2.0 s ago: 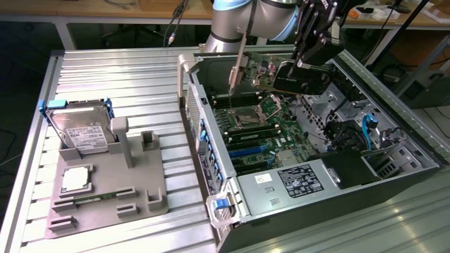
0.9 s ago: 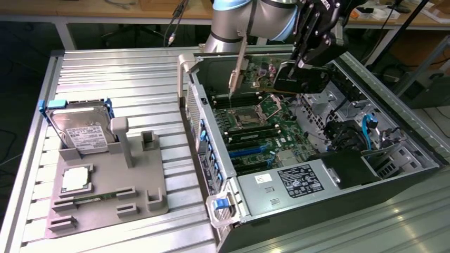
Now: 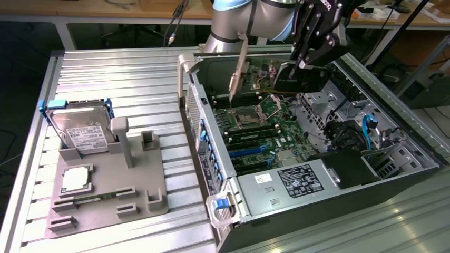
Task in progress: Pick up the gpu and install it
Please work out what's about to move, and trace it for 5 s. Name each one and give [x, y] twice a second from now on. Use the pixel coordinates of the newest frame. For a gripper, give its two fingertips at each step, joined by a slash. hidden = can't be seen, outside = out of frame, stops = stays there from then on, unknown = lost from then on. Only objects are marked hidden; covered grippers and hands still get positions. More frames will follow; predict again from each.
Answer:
graphics card with black fan: [279, 74] [279, 75] [278, 76] [278, 77] [278, 78] [278, 79] [277, 80] [276, 81] [276, 83] stops
black robot gripper: [295, 79]/[295, 74] [295, 79]/[295, 74] [295, 79]/[295, 74] [295, 79]/[295, 74] [295, 80]/[294, 75] [294, 81]/[294, 76] [294, 82]/[293, 77] [293, 83]/[292, 78] [292, 85]/[292, 80] stops

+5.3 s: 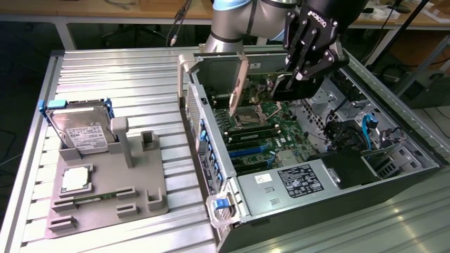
graphics card with black fan: [274, 86] [274, 87] [273, 88] [273, 90] [272, 91] [272, 92] [272, 93] stops
black robot gripper: [290, 89]/[289, 84] [290, 90]/[289, 85] [289, 91]/[288, 86] [288, 92]/[288, 87] [288, 93]/[287, 88] [287, 94]/[287, 89] [287, 95]/[286, 90] stops

